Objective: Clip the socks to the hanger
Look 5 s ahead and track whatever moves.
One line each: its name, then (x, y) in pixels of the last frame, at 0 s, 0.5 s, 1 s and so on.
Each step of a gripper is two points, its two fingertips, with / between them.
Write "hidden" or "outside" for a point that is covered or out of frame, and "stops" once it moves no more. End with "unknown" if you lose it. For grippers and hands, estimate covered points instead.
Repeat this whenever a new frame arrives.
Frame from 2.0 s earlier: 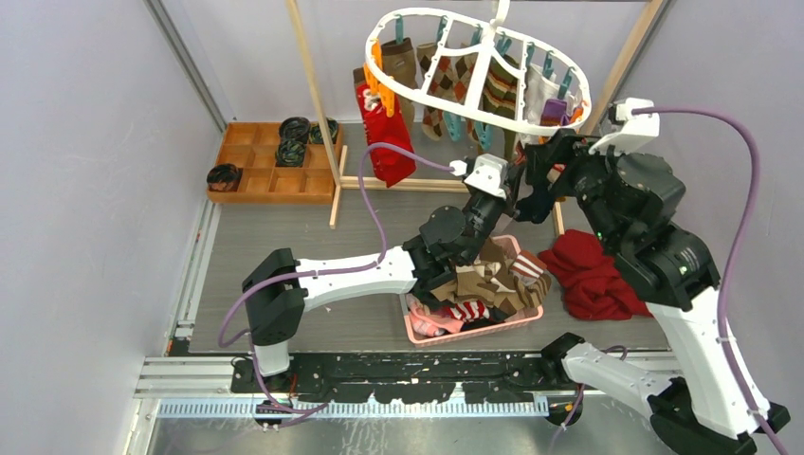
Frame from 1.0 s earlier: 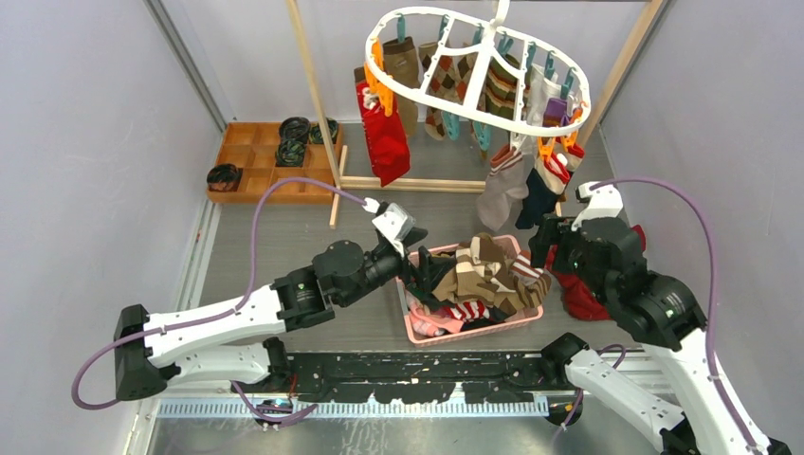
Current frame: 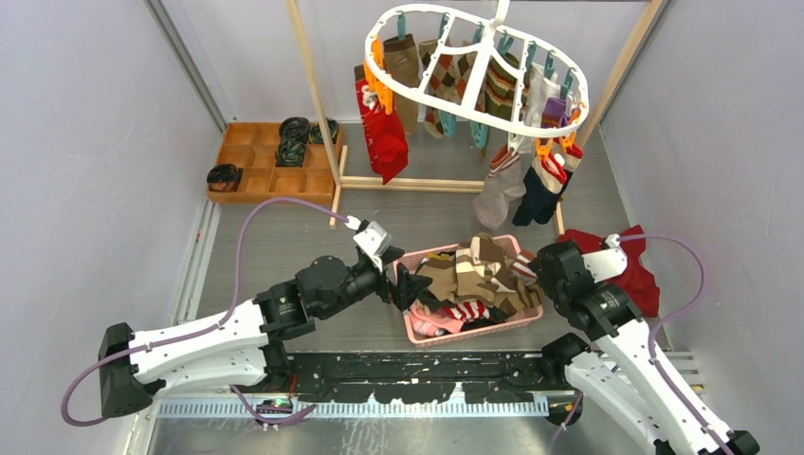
grey sock with red-striped cuff: (519, 266) (519, 266) (519, 264) (524, 259) (522, 257) (519, 245) (535, 239) (514, 261) (510, 260) (507, 257) (475, 261)
robot's left gripper: (405, 252)/(431, 277) (402, 253)/(429, 277) (401, 251)/(428, 275) (405, 254)/(431, 279) (419, 255)/(442, 281) (429, 258)/(450, 284) (437, 256)/(454, 285) (457, 238)/(467, 274) (483, 222)/(491, 254) (495, 226)/(496, 241) (482, 233)/(482, 235)
robot's right gripper: (538, 261)/(553, 281) (535, 254)/(545, 271) (537, 263)/(539, 266) (553, 246)/(554, 248) (552, 240)/(553, 241) (543, 218)/(544, 218) (548, 187)/(549, 187) (522, 202)/(523, 202) (511, 206)/(512, 206) (508, 203)/(509, 202) (505, 203)/(517, 195)

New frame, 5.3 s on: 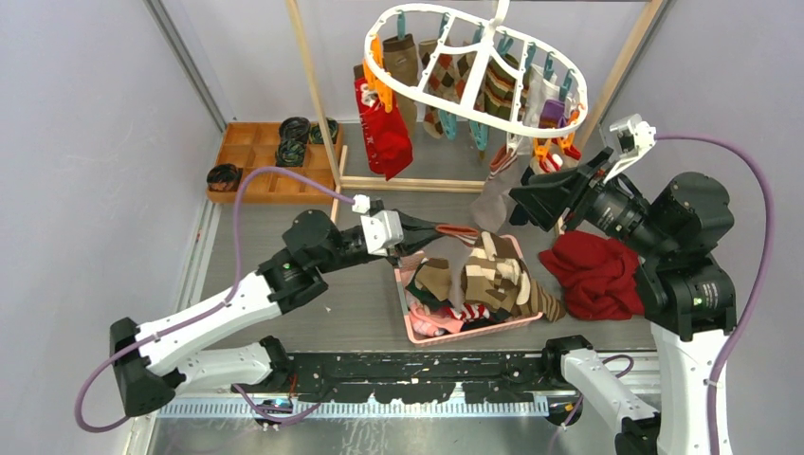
grey sock with red-striped cuff: (457, 263) (448, 256) (438, 249) (439, 242) (447, 238) (455, 235) (464, 233) (469, 233) (480, 234) (500, 238) (513, 242)
grey sock with red-striped cuff: (498, 190) (498, 191) (499, 192) (502, 190) (508, 188) (514, 185) (519, 185) (522, 186) (522, 185) (515, 188) (506, 191)
robot's left gripper: (449, 227)/(450, 228) (432, 226)/(432, 228) (429, 218)/(430, 219) (431, 207)/(432, 208) (439, 205)/(439, 206) (451, 200)/(451, 201) (455, 196)/(456, 197) (461, 199)/(462, 201) (463, 200)/(464, 202) (451, 185)/(463, 217) (456, 150)/(473, 164)
robot's right gripper: (512, 186)/(529, 175) (480, 175)/(497, 168) (498, 155)/(505, 154) (521, 144)/(529, 143) (533, 149)/(550, 147) (497, 170)/(526, 160) (483, 230)/(514, 198) (472, 218)/(492, 191) (479, 207)/(480, 206) (514, 217)/(515, 216) (526, 220)/(527, 219)

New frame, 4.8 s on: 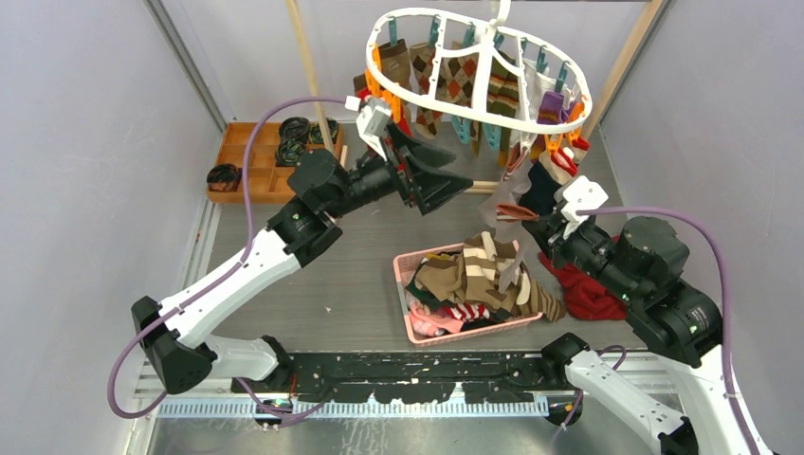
grey sock with red-striped cuff: (513, 243) (514, 241) (511, 237) (511, 236) (511, 235) (512, 235) (519, 232) (528, 228) (537, 224) stops
grey sock with red-striped cuff: (507, 191) (504, 191) (499, 191) (493, 192) (489, 190) (484, 189) (481, 190) (480, 192) (479, 195) (489, 185) (495, 192)
robot's left gripper: (456, 156)/(472, 178) (462, 154)/(480, 160) (468, 147)/(488, 154) (469, 132)/(489, 141) (473, 125)/(491, 132) (471, 120)/(490, 129) (466, 117)/(484, 125) (463, 116)/(483, 125) (447, 109)/(468, 117) (445, 115)/(463, 121) (454, 119)/(472, 126)
robot's right gripper: (523, 219)/(524, 218) (522, 217)/(523, 216) (520, 213)/(521, 212) (520, 213)/(521, 212) (519, 213)/(520, 212) (521, 213)/(522, 212) (533, 206)/(534, 205) (546, 196)/(547, 196) (555, 193)/(557, 193) stops

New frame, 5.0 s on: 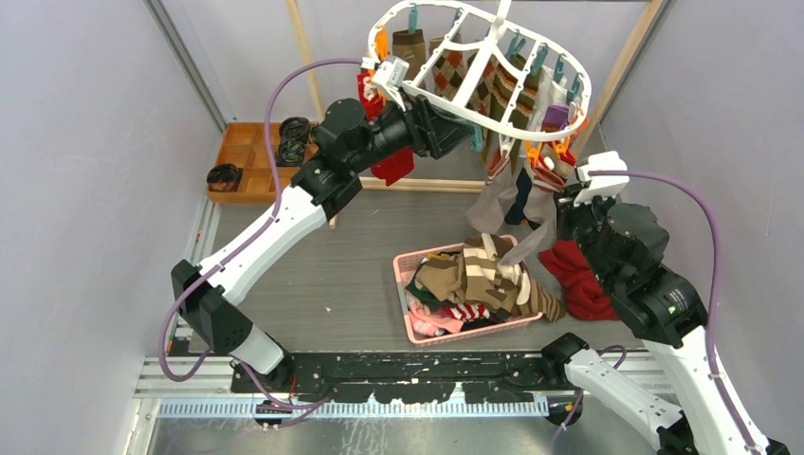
grey sock with red-striped cuff: (538, 224) (538, 224) (538, 224) (538, 223) (540, 221) (532, 224) (491, 222) (480, 213) (475, 206) stops
grey sock with red-striped cuff: (495, 192) (475, 187) (466, 186) (471, 187) (474, 187) stops
robot's right gripper: (555, 193)/(557, 193) (555, 193)/(557, 192) (556, 193)/(557, 192) (556, 193)/(558, 192) (559, 193)/(560, 193) (540, 196)/(541, 195) (500, 193)/(501, 192) (486, 181)/(487, 181) (482, 174)/(483, 174) (480, 169)/(481, 169) (478, 178)/(479, 178)

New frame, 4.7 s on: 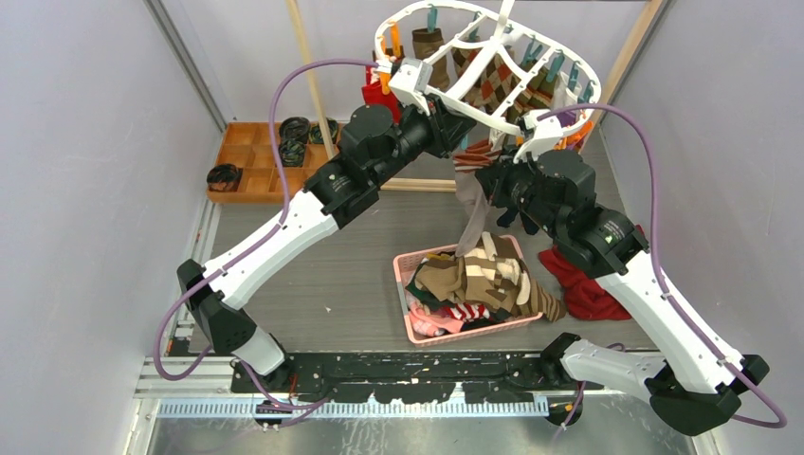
grey sock with red-striped cuff: (474, 205) (474, 206) (474, 201) (473, 202) (472, 201) (471, 201) (469, 200) (468, 197) (469, 195) (471, 191) (476, 188)
grey sock with red-striped cuff: (477, 185) (479, 184) (479, 184) (478, 184) (477, 184) (478, 184) (479, 184) (481, 184) (483, 185) (490, 187) (502, 189)
robot's left gripper: (467, 115)/(472, 117) (468, 116)/(473, 118) (468, 118)/(472, 119) (466, 116)/(470, 117) (465, 117)/(470, 118) (466, 118)/(470, 119) (466, 118)/(470, 119) (465, 119)/(470, 120) (451, 117)/(473, 123) (426, 144)/(450, 158) (378, 207)/(404, 225)
robot's right gripper: (479, 172)/(480, 172) (480, 175)/(481, 175) (483, 171)/(484, 171) (478, 178)/(480, 178) (480, 171)/(481, 171) (479, 169)/(480, 169) (473, 167)/(474, 167) (471, 160)/(472, 160) (473, 161)/(474, 161) (471, 175)/(497, 176) (517, 222)/(557, 217)

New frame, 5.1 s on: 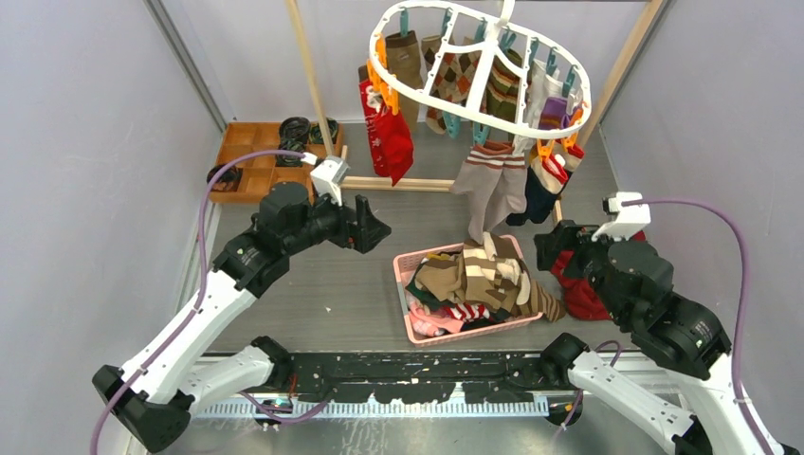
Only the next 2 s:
grey sock with red-striped cuff: (505, 190) (510, 190) (516, 190) (520, 189) (523, 189)
robot's left gripper: (361, 215)/(389, 227) (327, 210)/(359, 211) (299, 201)/(332, 190) (265, 176)/(294, 153) (245, 133)/(279, 112)
robot's right gripper: (536, 235)/(578, 235) (579, 230)/(619, 255) (614, 210)/(638, 242) (667, 170)/(686, 210) (692, 133)/(718, 176)

